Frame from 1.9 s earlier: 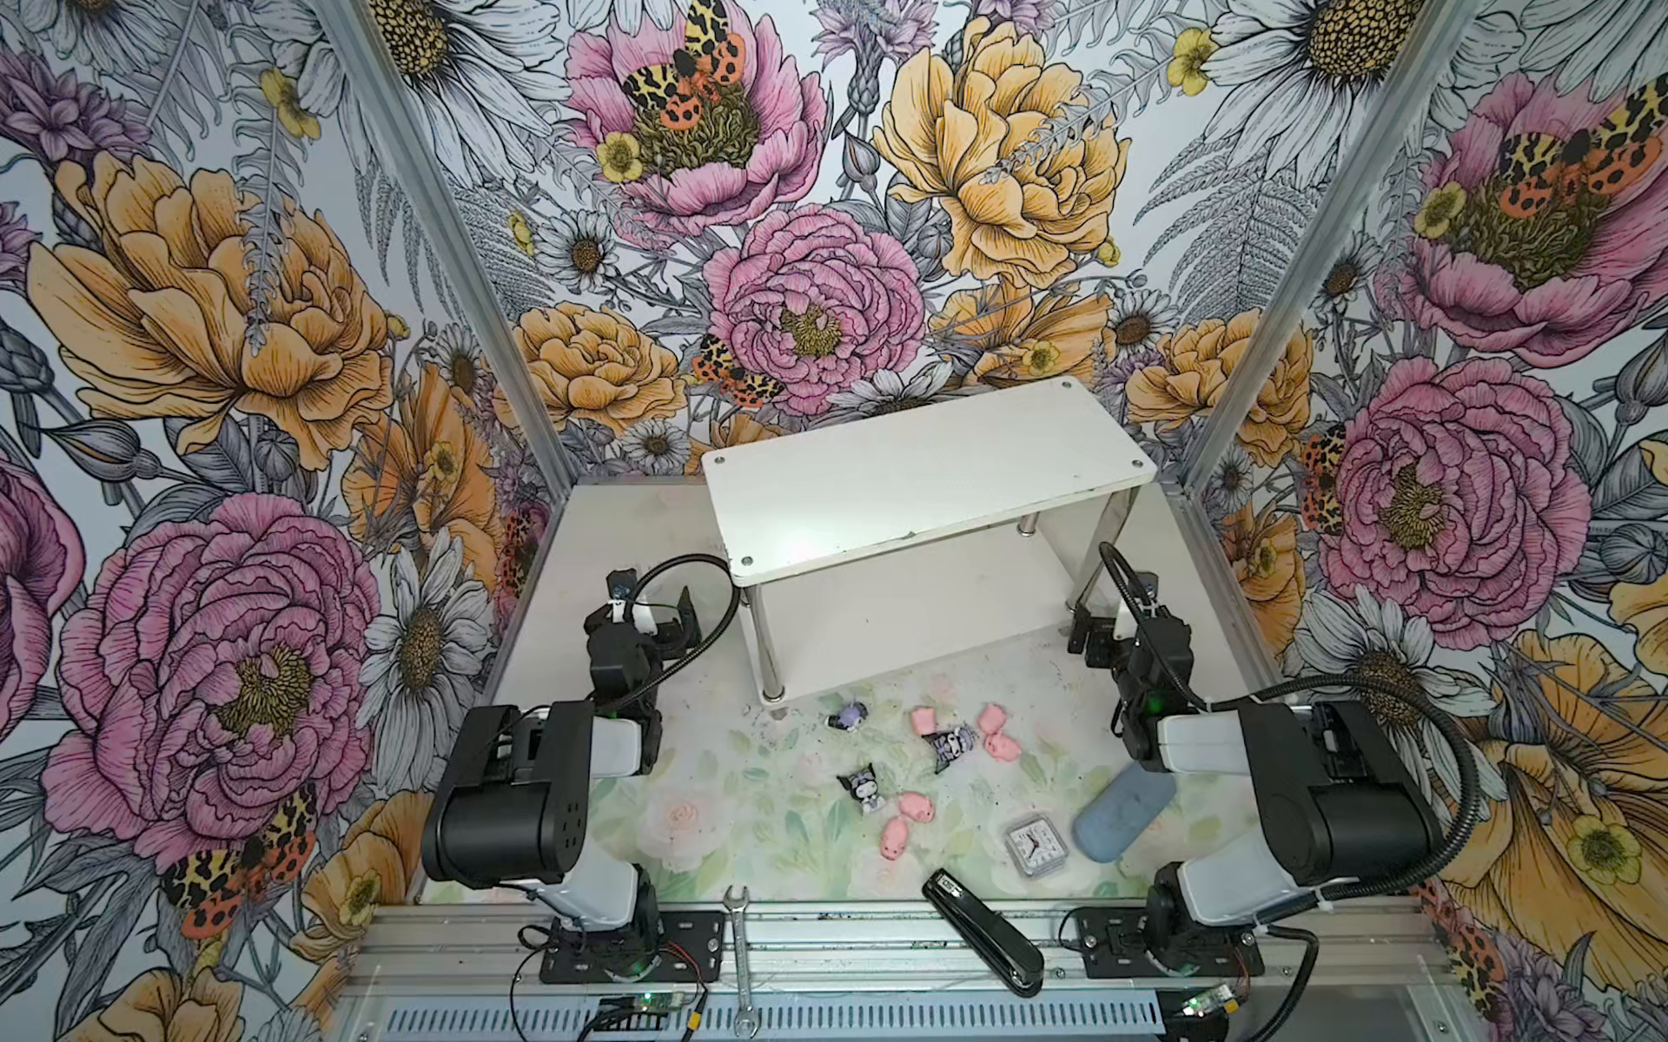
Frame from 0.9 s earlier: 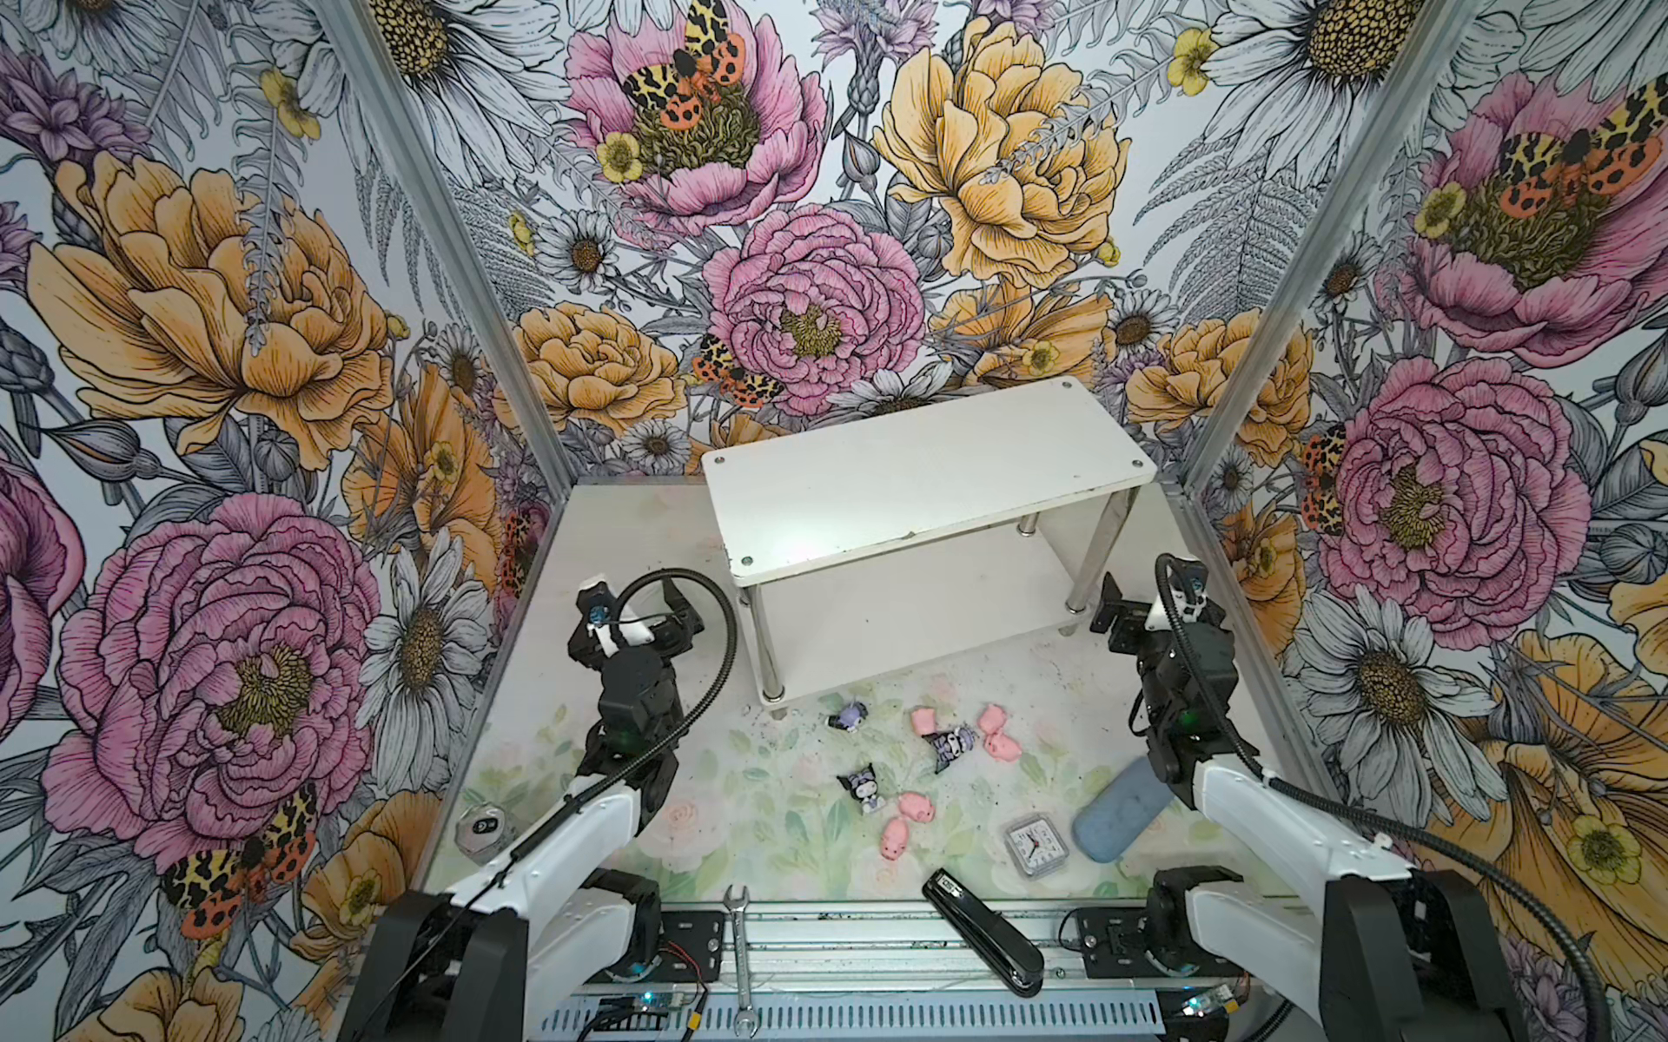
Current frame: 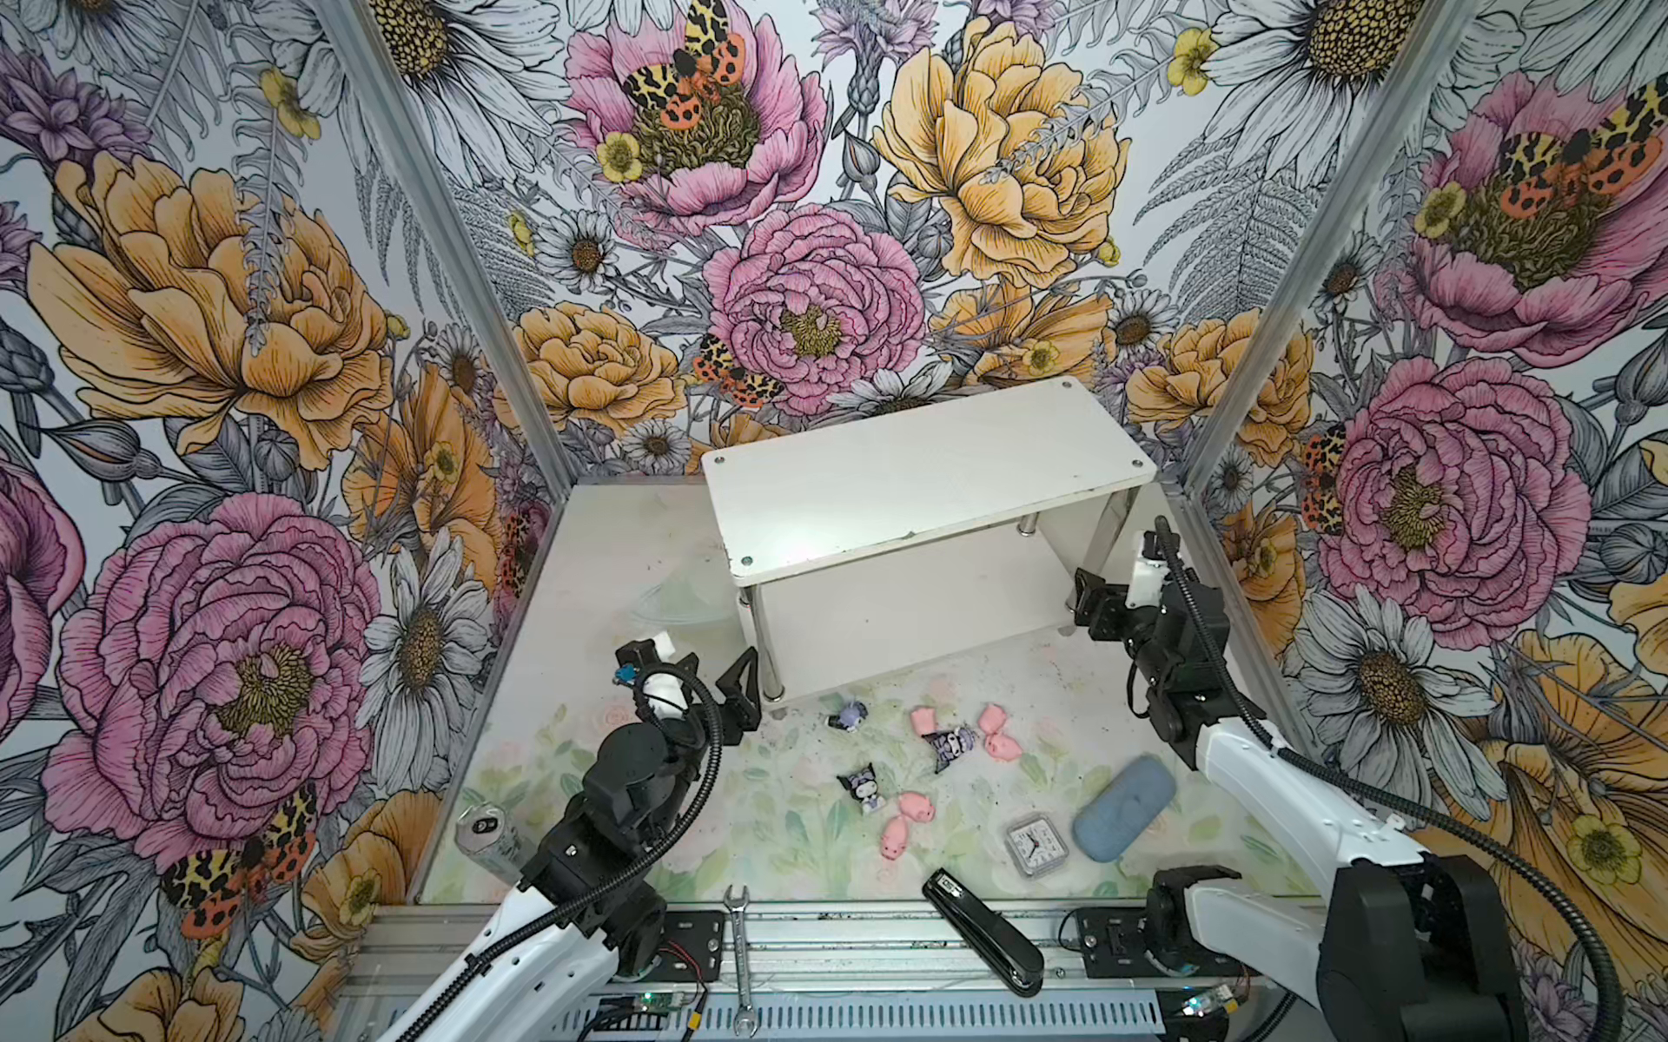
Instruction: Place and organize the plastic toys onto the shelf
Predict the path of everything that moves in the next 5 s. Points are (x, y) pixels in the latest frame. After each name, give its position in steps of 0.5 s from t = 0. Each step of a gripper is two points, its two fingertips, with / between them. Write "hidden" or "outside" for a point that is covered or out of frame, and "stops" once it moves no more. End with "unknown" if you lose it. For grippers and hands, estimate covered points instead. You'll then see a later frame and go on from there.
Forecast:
white two-tier shelf: (925, 529) (928, 525) (939, 512) (956, 495) stops
robot's left gripper: (697, 656)/(754, 652) (760, 647)/(800, 653) (775, 573)/(796, 573) (779, 543)/(816, 543) (761, 609)/(809, 615) (742, 660)/(790, 661) (744, 672)/(790, 671) (755, 673)/(797, 671) (753, 670)/(796, 668) stops
robot's right gripper: (1077, 572)/(1130, 575) (1069, 545)/(1112, 544) (1076, 537)/(1115, 536) (1069, 556)/(1109, 554) (1010, 633)/(1050, 621) (890, 689)/(919, 668) (855, 702)/(881, 685) (835, 707)/(860, 694) (810, 725)/(832, 710) (800, 744)/(829, 718) (805, 759)/(849, 710)

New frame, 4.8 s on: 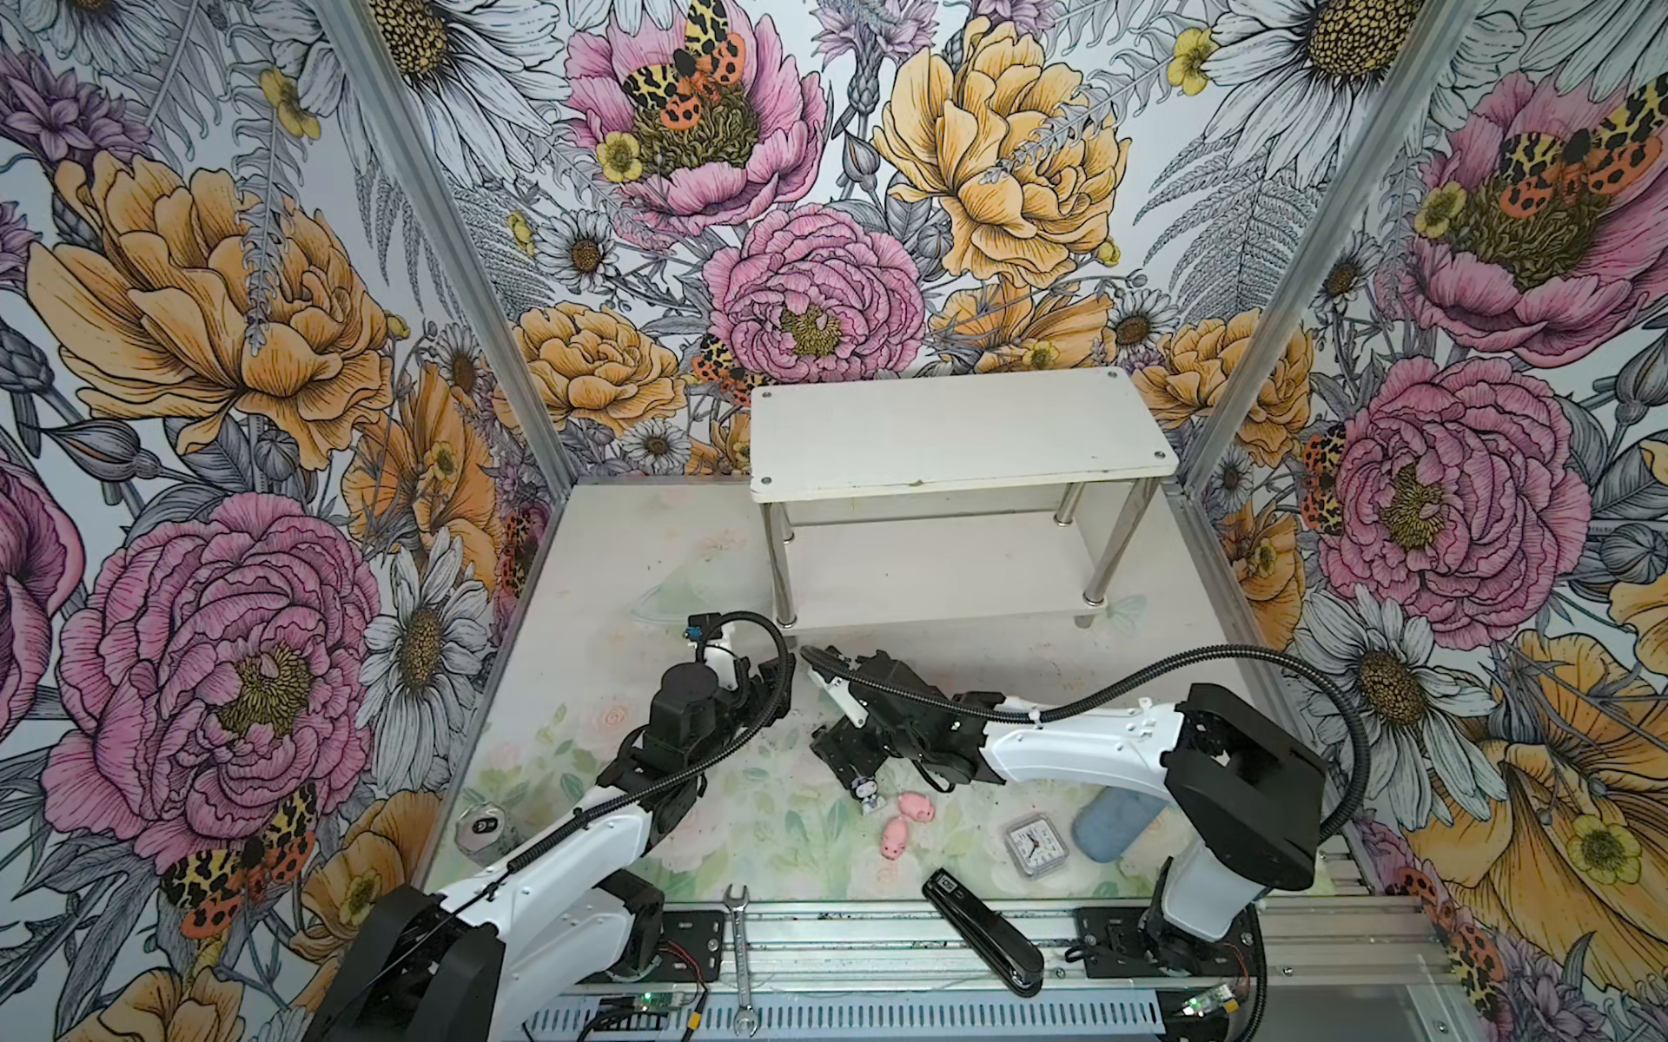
robot's left gripper: (749, 661)/(793, 659) (744, 662)/(788, 659) (745, 667)/(788, 662) (747, 680)/(788, 672) (745, 687)/(786, 679) (740, 685)/(782, 677) (740, 687)/(783, 679) (738, 686)/(781, 678) (738, 686)/(781, 678) (757, 691)/(799, 688) (758, 749)/(797, 749)
robot's right gripper: (814, 748)/(856, 703) (809, 748)/(843, 716) (815, 733)/(834, 722) (827, 677)/(850, 670) (850, 574)/(873, 574) (834, 591)/(856, 591) (825, 594)/(847, 594) (817, 598)/(854, 598) (808, 598)/(857, 597) (834, 623)/(887, 620) (821, 753)/(872, 739)

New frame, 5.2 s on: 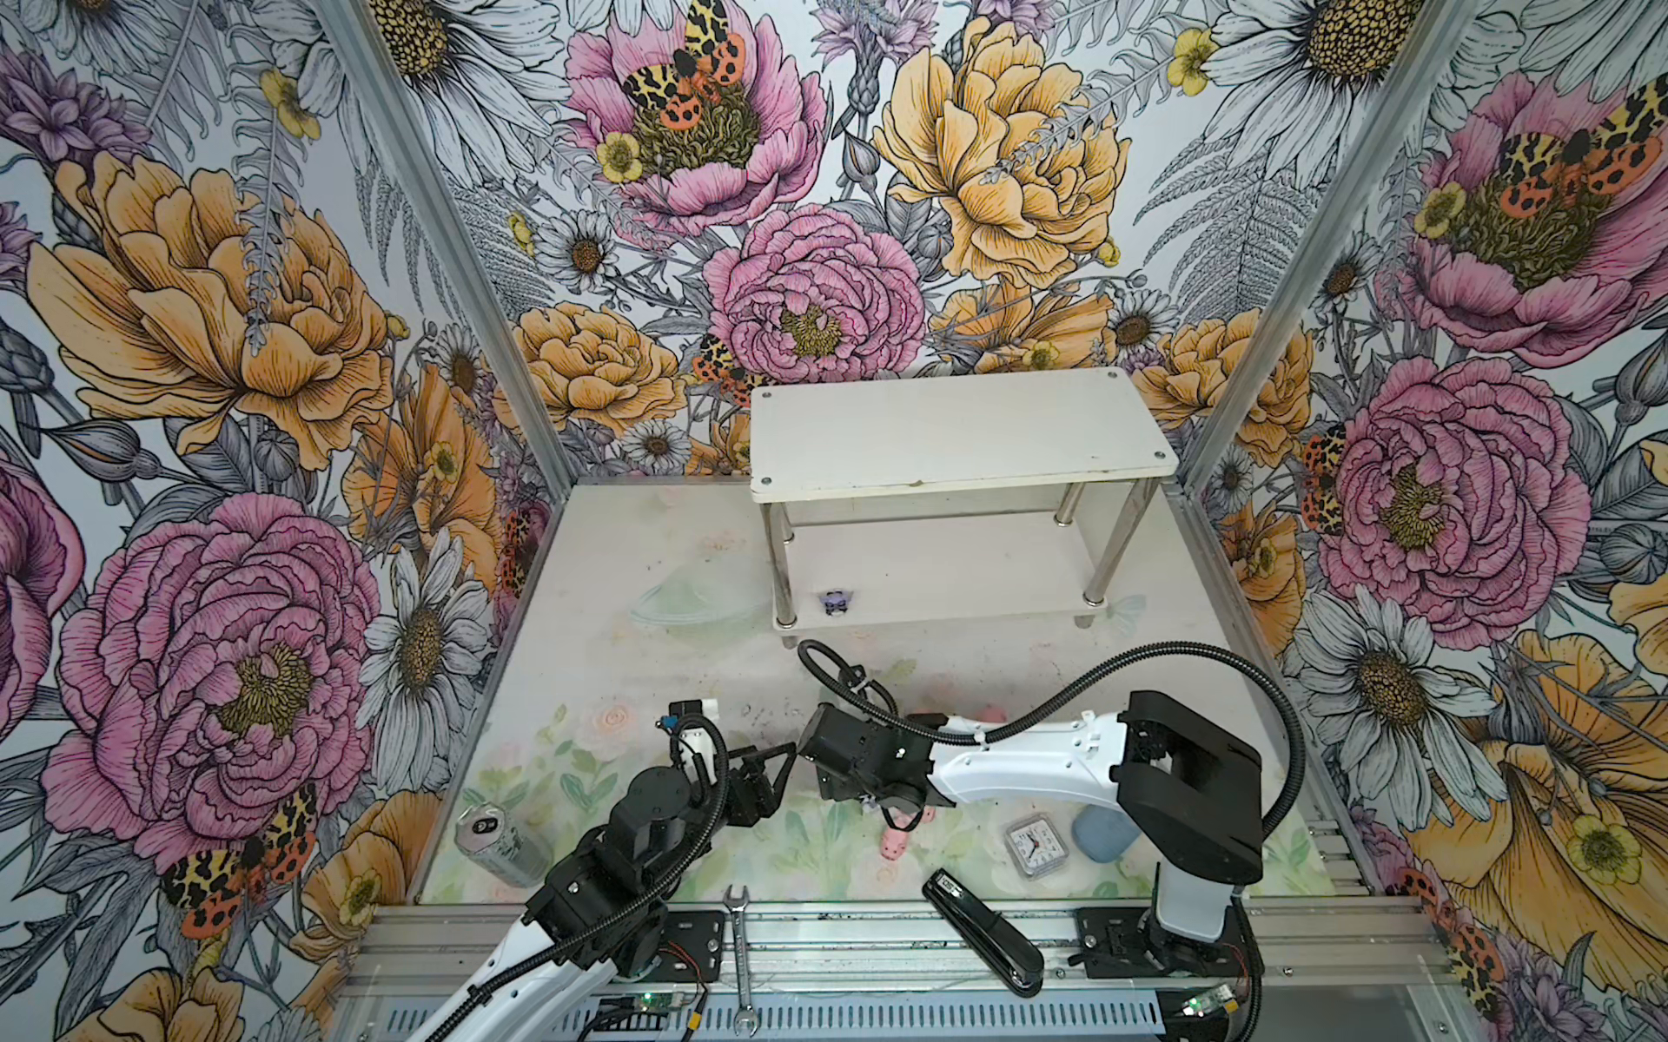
black-eared figurine: (858, 784) hidden hidden hidden hidden hidden (889, 680) (868, 691) (857, 693) hidden hidden
robot's left gripper: (756, 751)/(794, 749) (760, 756)/(798, 752) (771, 759)/(809, 756) (785, 752)/(825, 758) (834, 741)/(867, 759) (847, 738)/(877, 759) (836, 726)/(873, 749) (852, 719)/(887, 740) (860, 720)/(873, 728) (876, 717)/(888, 727) (875, 717)/(894, 734)
robot's right gripper: (826, 763)/(879, 751) (829, 785)/(875, 776) (843, 776)/(875, 771) (870, 702)/(902, 703) (842, 703)/(870, 709) (835, 701)/(861, 706) (860, 669)/(883, 676) (836, 693)/(859, 699) (833, 688)/(857, 694) (838, 689)/(882, 690) (849, 691)/(872, 690)

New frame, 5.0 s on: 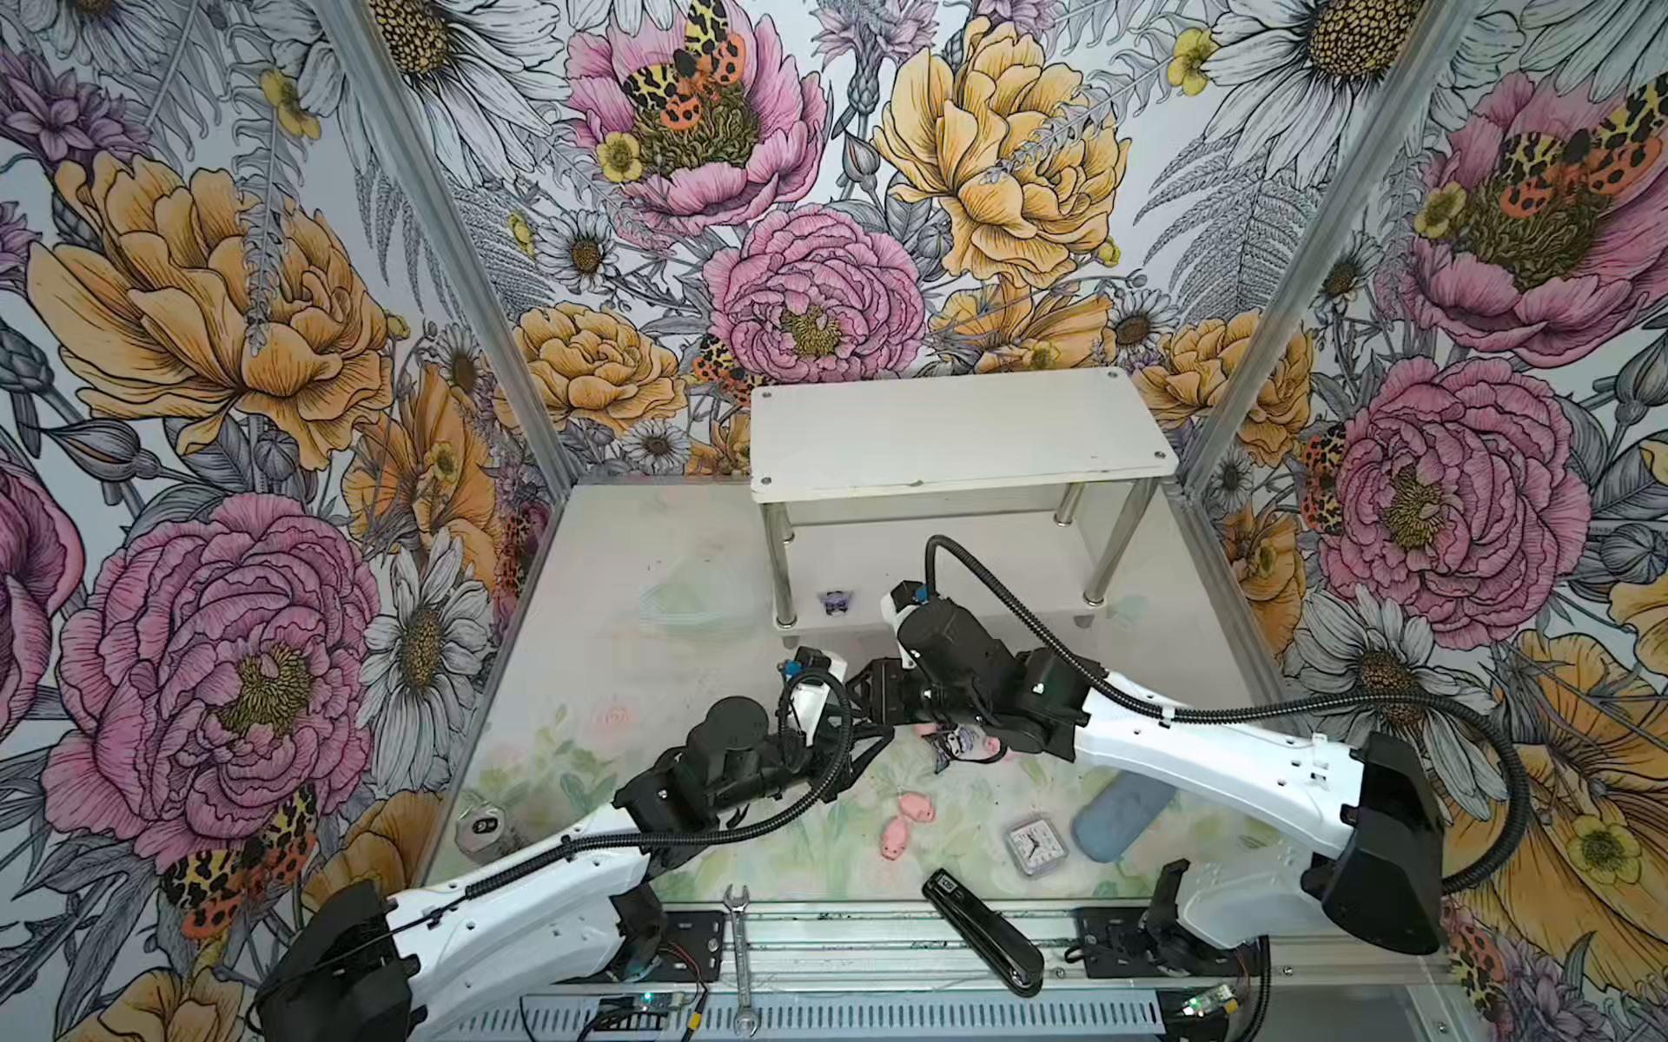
robot's left gripper: (875, 717)/(894, 734) (810, 689)/(858, 716) (757, 687)/(806, 696) (758, 689)/(807, 696) (760, 689)/(809, 696) (760, 688)/(809, 693) (760, 688)/(809, 693) (759, 686)/(809, 692) (770, 693)/(817, 701) (810, 730)/(859, 740) (826, 719)/(875, 728)
robot's right gripper: (849, 691)/(872, 690) (879, 646)/(905, 640) (901, 608)/(926, 605) (915, 580)/(939, 579) (907, 576)/(931, 575) (908, 572)/(931, 572) (903, 588)/(944, 586) (899, 584)/(954, 583) (926, 623)/(980, 621) (924, 740)/(964, 731) (911, 748)/(969, 735)

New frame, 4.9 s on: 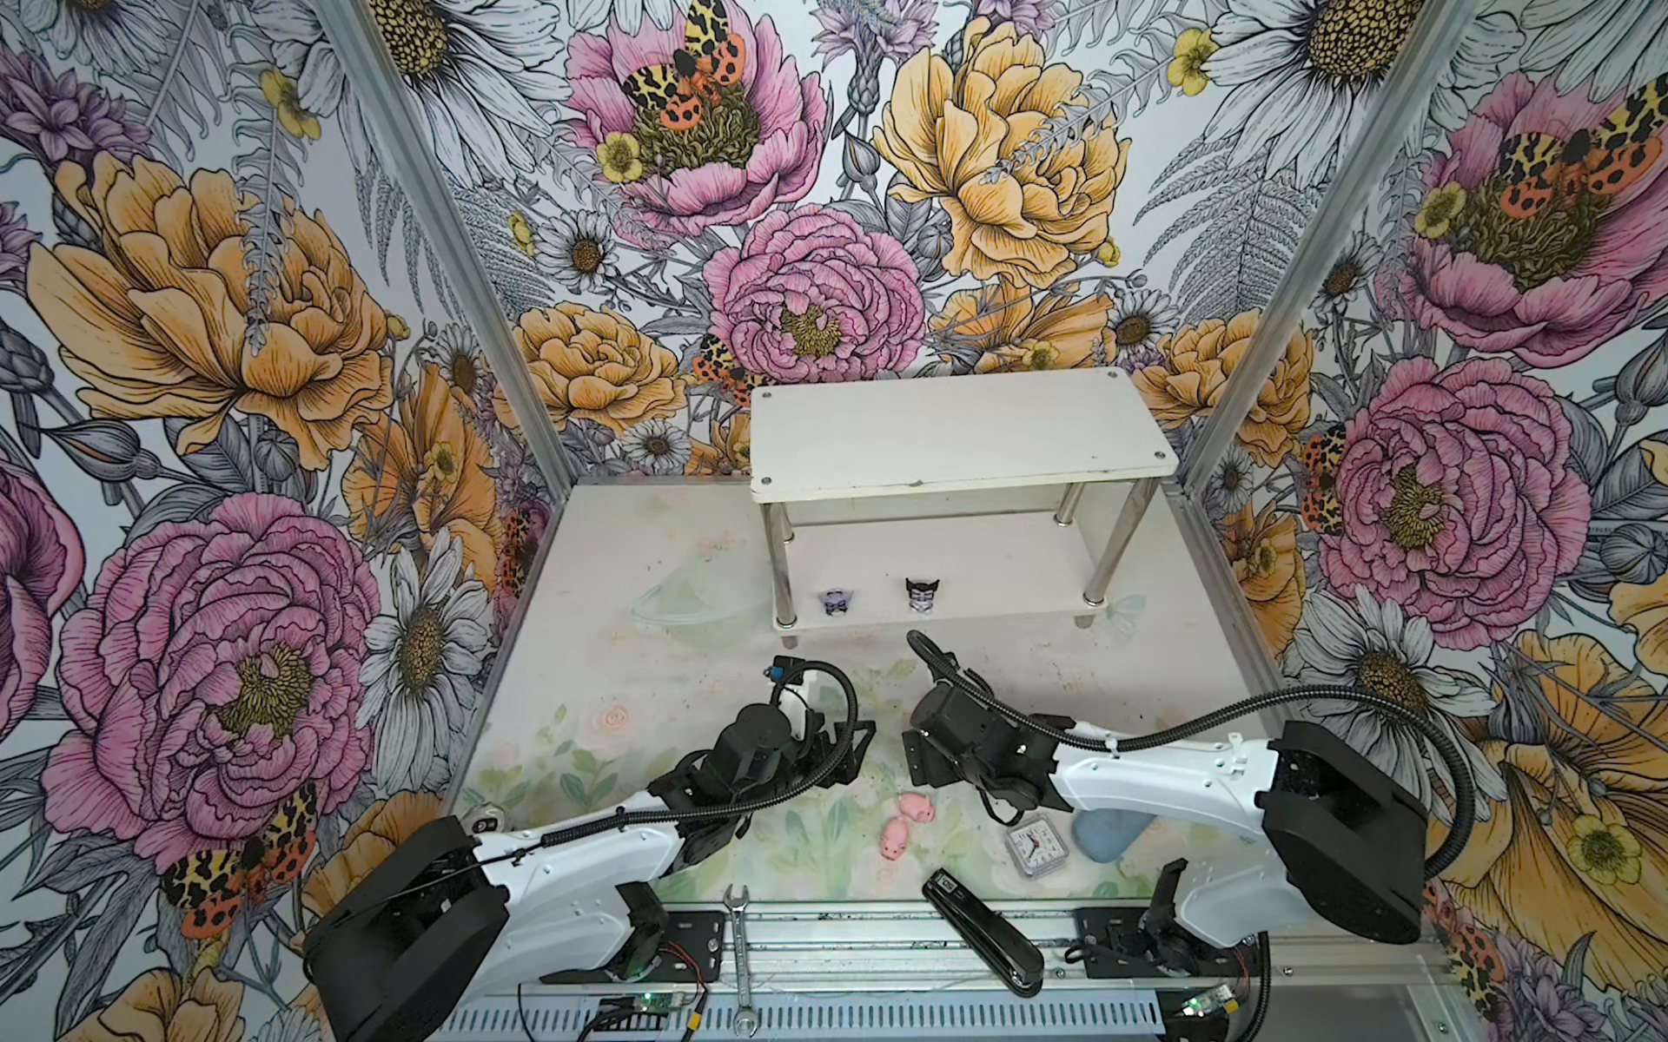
robot's left gripper: (826, 718)/(874, 728) (827, 713)/(875, 723) (807, 705)/(857, 714) (799, 705)/(849, 714) (786, 705)/(837, 712) (788, 707)/(821, 710) (783, 746)/(800, 747) (771, 756)/(789, 754) (754, 724)/(774, 720) (755, 717)/(786, 714) (755, 737)/(791, 732)
robot's right gripper: (909, 745)/(966, 731) (917, 758)/(965, 749) (914, 746)/(945, 743) (871, 754)/(899, 757) (826, 734)/(858, 754) (851, 714)/(869, 716) (835, 687)/(836, 686) (833, 723)/(834, 722) (856, 774)/(857, 773) (825, 730)/(859, 719) (817, 760)/(859, 752)

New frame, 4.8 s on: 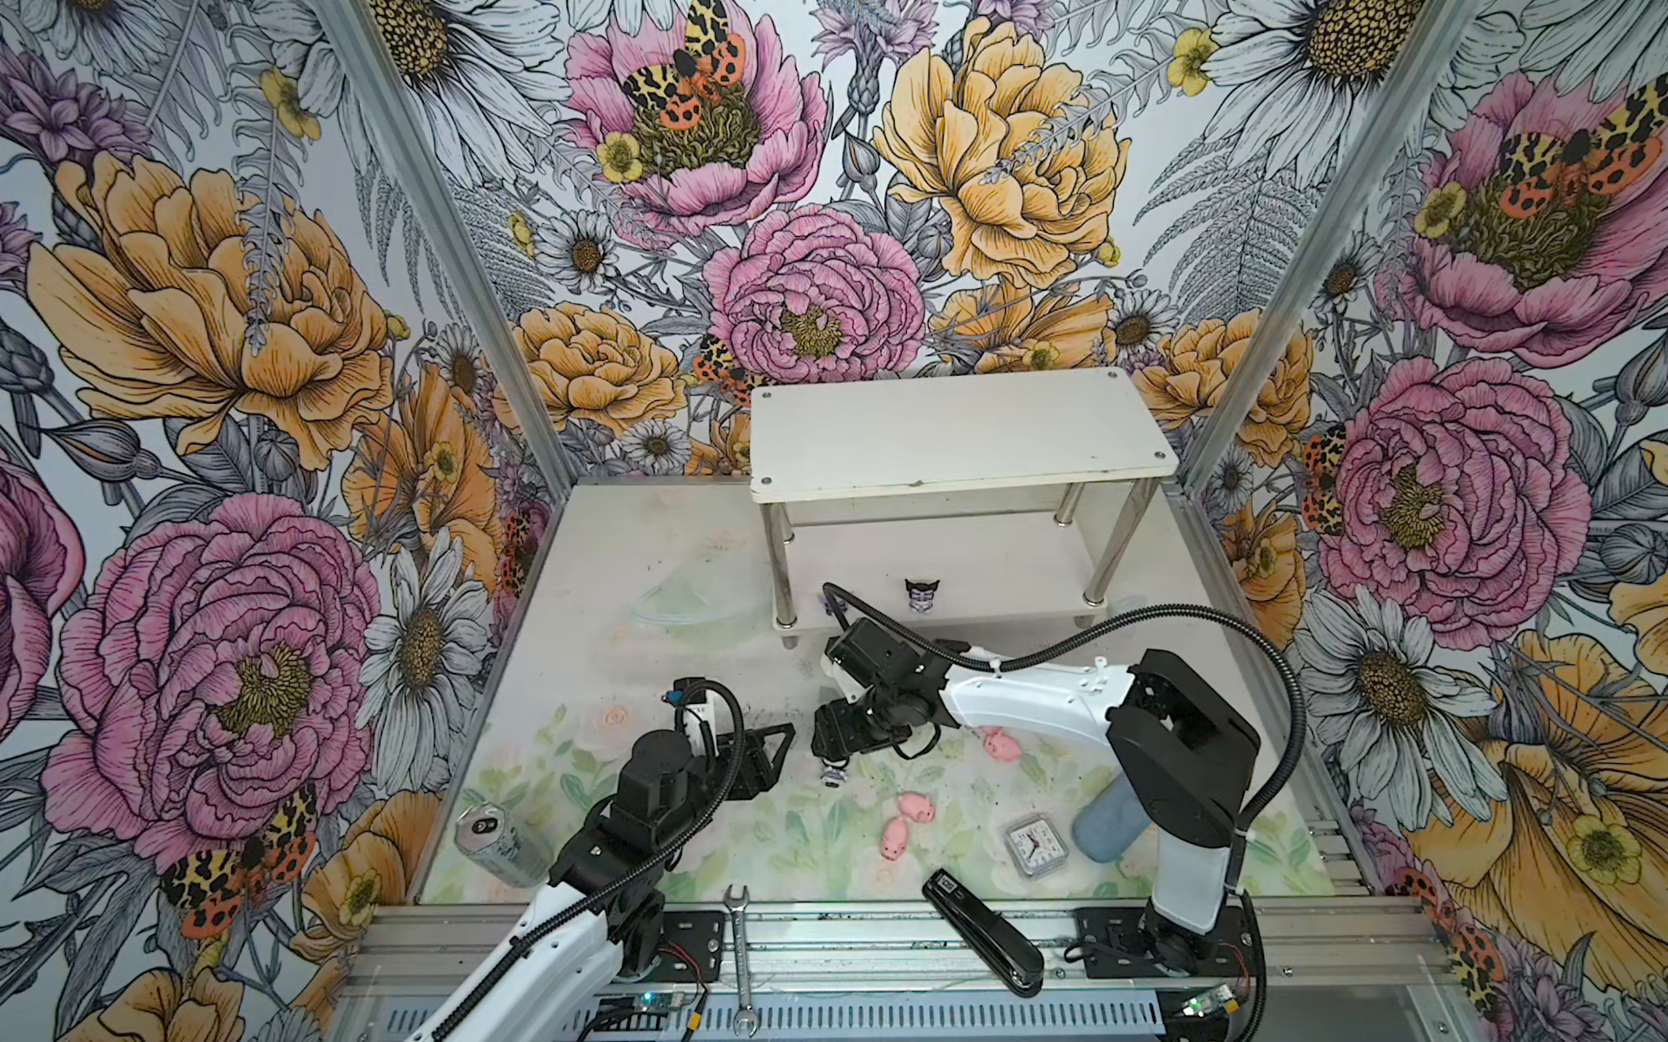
black and purple striped figurine: (831, 763) (826, 766) (826, 768) (826, 773) (826, 772) (834, 727) (845, 699) (854, 691) (860, 681) hidden hidden
robot's left gripper: (754, 735)/(791, 730) (760, 740)/(797, 735) (767, 741)/(804, 737) (766, 737)/(802, 734) (764, 741)/(802, 737) (775, 746)/(817, 745) (824, 729)/(857, 730) (866, 715)/(884, 719) (873, 702)/(881, 705) (861, 696)/(873, 703) (867, 712)/(879, 721)
robot's right gripper: (815, 749)/(855, 739) (814, 760)/(857, 757) (810, 752)/(848, 753) (808, 756)/(826, 758) (813, 751)/(824, 754) (826, 696)/(835, 699) (834, 671)/(842, 674) (843, 672)/(851, 675) (850, 656)/(857, 658) (863, 660)/(904, 657) (838, 691)/(887, 676)

